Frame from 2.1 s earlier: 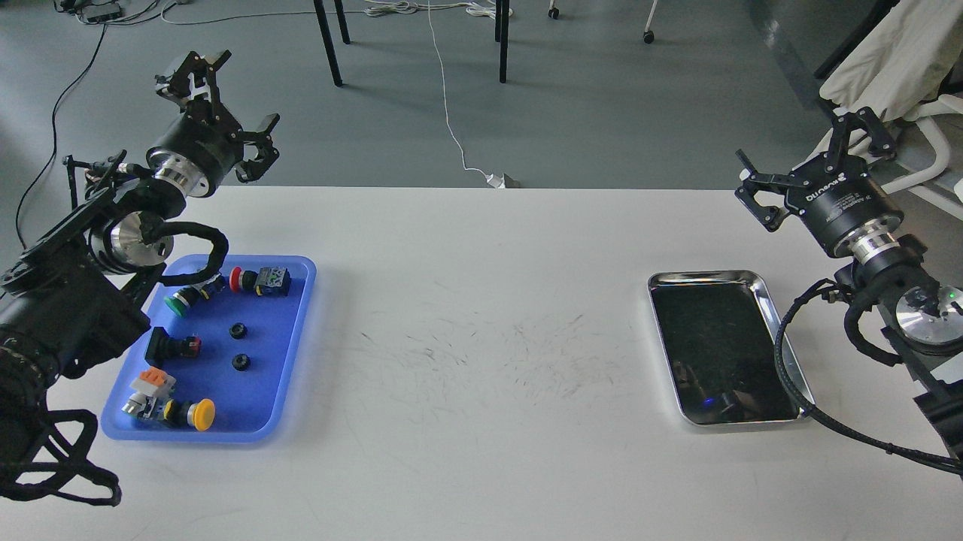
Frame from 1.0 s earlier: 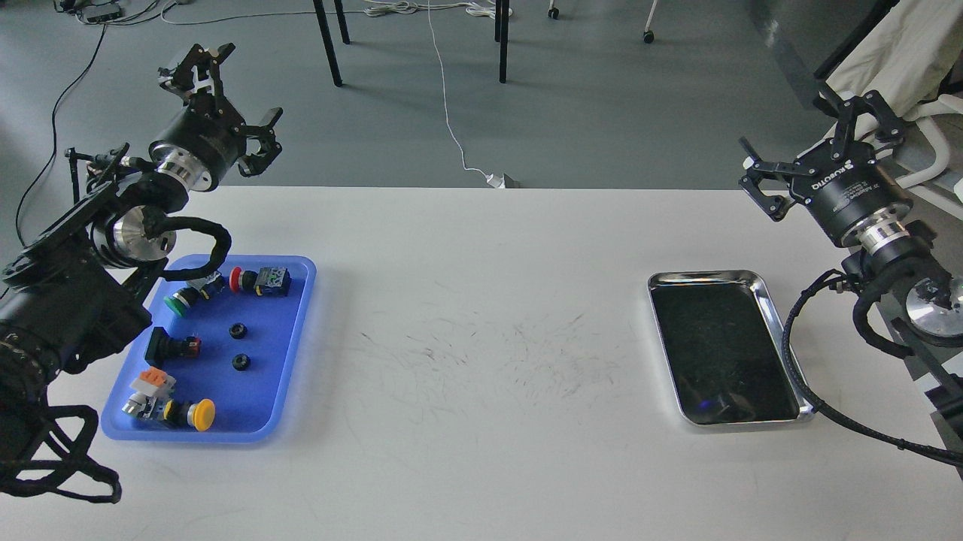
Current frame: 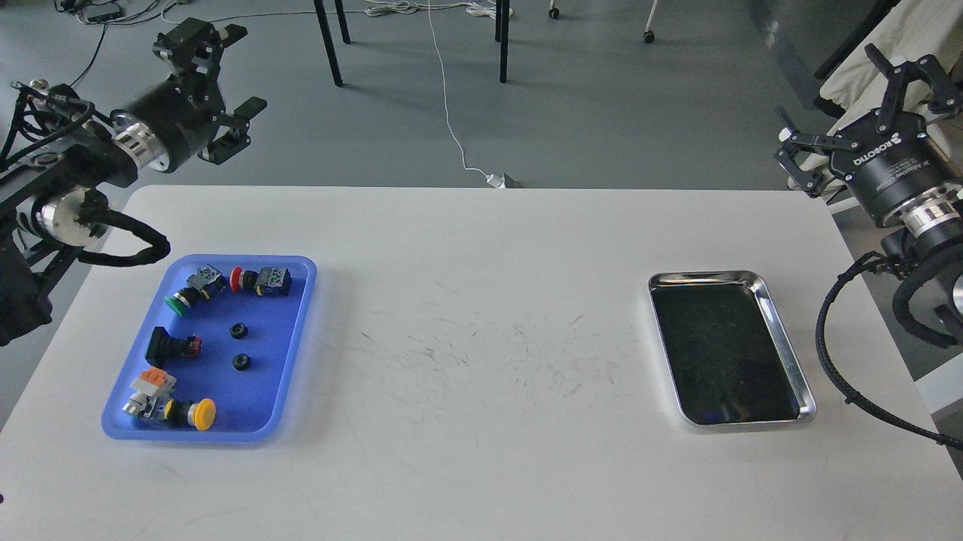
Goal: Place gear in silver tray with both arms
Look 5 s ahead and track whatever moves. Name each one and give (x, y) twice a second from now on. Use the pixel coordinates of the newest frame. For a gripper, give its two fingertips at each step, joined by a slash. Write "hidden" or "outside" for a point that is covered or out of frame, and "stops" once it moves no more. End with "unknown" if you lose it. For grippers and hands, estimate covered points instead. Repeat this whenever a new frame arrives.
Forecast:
small black gear: (238, 331) (238, 331) hidden (238, 331) (238, 331) (315, 308) (461, 274) (572, 296) hidden hidden (582, 373)
robot's left gripper: (236, 31)/(258, 99) (262, 215)/(220, 233) (268, 325)/(218, 304) (258, 336)/(220, 320) (239, 332)/(230, 328) (235, 314)/(232, 313) (471, 268)/(468, 265) (560, 284)/(556, 283) (561, 331)/(556, 330) (578, 358)/(556, 353) (598, 347)/(550, 343)
robot's right gripper: (867, 48)/(784, 104) (877, 60)/(795, 115) (873, 66)/(792, 121) (875, 67)/(794, 121) (871, 69)/(791, 123) (874, 66)/(793, 120) (906, 71)/(824, 125) (917, 78)/(835, 132) (909, 81)/(828, 135) stops

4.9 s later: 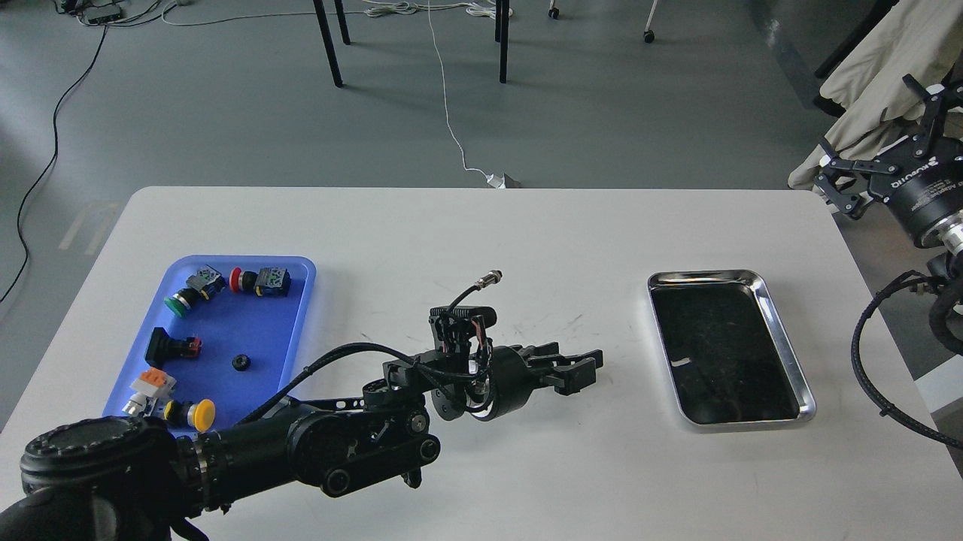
robot's left gripper: (601, 356)/(553, 350) (574, 195)/(531, 219) (298, 81)/(310, 143) (228, 94)/(260, 154) (215, 90)/(247, 150) (210, 94)/(243, 154) (211, 96)/(244, 155) (210, 96)/(243, 155) (210, 95)/(243, 155) (214, 94)/(246, 154) (218, 98)/(250, 157)
robot's right gripper: (906, 78)/(825, 132) (839, 54)/(768, 119) (617, 92)/(611, 165) (515, 316)/(572, 307) (513, 365)/(566, 339) (544, 372)/(594, 352) (549, 384)/(590, 368) (568, 380)/(585, 373) (569, 327)/(571, 326) (706, 271)/(708, 271) (699, 310)/(703, 310)

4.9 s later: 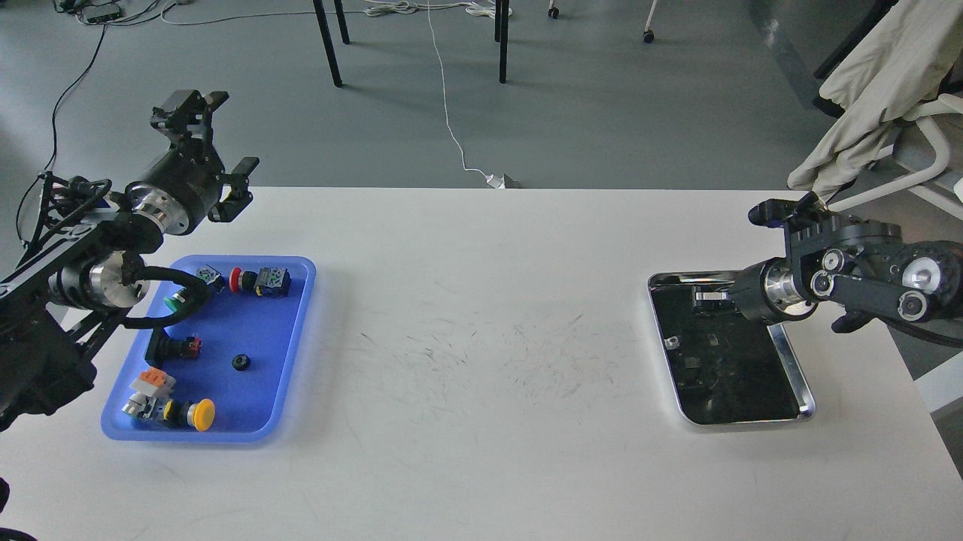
small black gear: (241, 362) (241, 362) (241, 362) (241, 362) (241, 362) (241, 362) (241, 362) (241, 362) (244, 358) (329, 267) (422, 303)
robot's left gripper: (218, 98)/(250, 157) (218, 98)/(249, 157) (208, 94)/(236, 154) (150, 69)/(165, 135) (203, 235)/(154, 253) (262, 336)/(214, 305) (263, 368)/(237, 347) (250, 370)/(239, 361) (249, 364)/(245, 362) (324, 264)/(320, 261) (526, 322)/(522, 319)
robot's right gripper: (700, 309)/(703, 309) (665, 304)/(717, 310) (664, 142)/(703, 175) outside/(785, 61) (818, 130)/(751, 170) (788, 129)/(729, 176) (780, 139)/(722, 186) (779, 138)/(721, 185) (782, 135)/(723, 182) (821, 119)/(758, 168) (845, 127)/(782, 175)

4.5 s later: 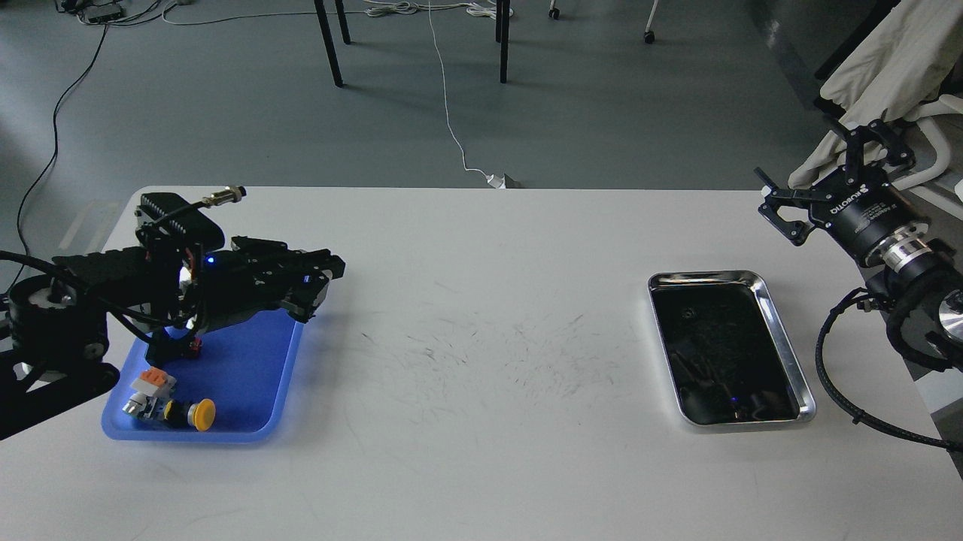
small black gear: (331, 264) (424, 304) (517, 343) (567, 364) (567, 364) (567, 364) (567, 364) (567, 364) (567, 364) hidden hidden
robot's left gripper: (331, 265)/(327, 262) (529, 324)/(525, 321) (598, 365)/(594, 362) (571, 364)/(566, 361) (590, 372)/(563, 354) (606, 343)/(557, 318) (432, 149)/(401, 182) (242, 105)/(269, 165) (226, 121)/(257, 179) (227, 121)/(258, 179) (220, 117)/(252, 176)
robot's right gripper: (823, 119)/(760, 167) (845, 128)/(782, 176) (845, 126)/(782, 174) (851, 117)/(786, 165) (853, 115)/(787, 164) (835, 103)/(771, 154) (677, 77)/(652, 148) (486, 254)/(535, 278) (508, 354)/(561, 340) (530, 370)/(575, 357) (555, 375)/(561, 373)

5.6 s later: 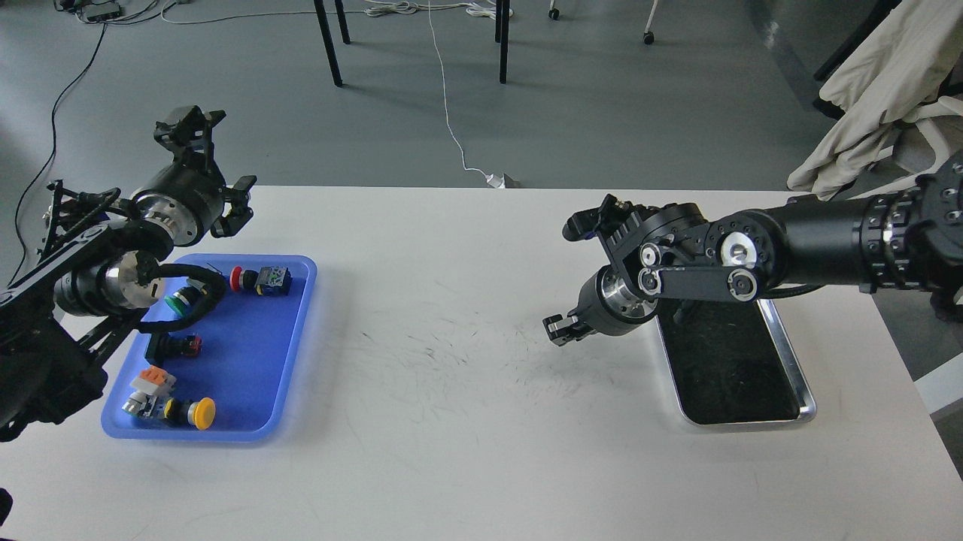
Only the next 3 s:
robot's left gripper: (214, 116)/(246, 175) (213, 113)/(245, 172) (213, 113)/(245, 172) (213, 113)/(245, 172) (192, 98)/(226, 158) (222, 77)/(258, 136) (231, 80)/(276, 135)
robot's right gripper: (567, 326)/(568, 326) (715, 311)/(717, 311) (715, 352)/(722, 353) (670, 321)/(724, 331) (682, 80)/(707, 136) (729, 65)/(670, 117) (718, 119)/(662, 168)

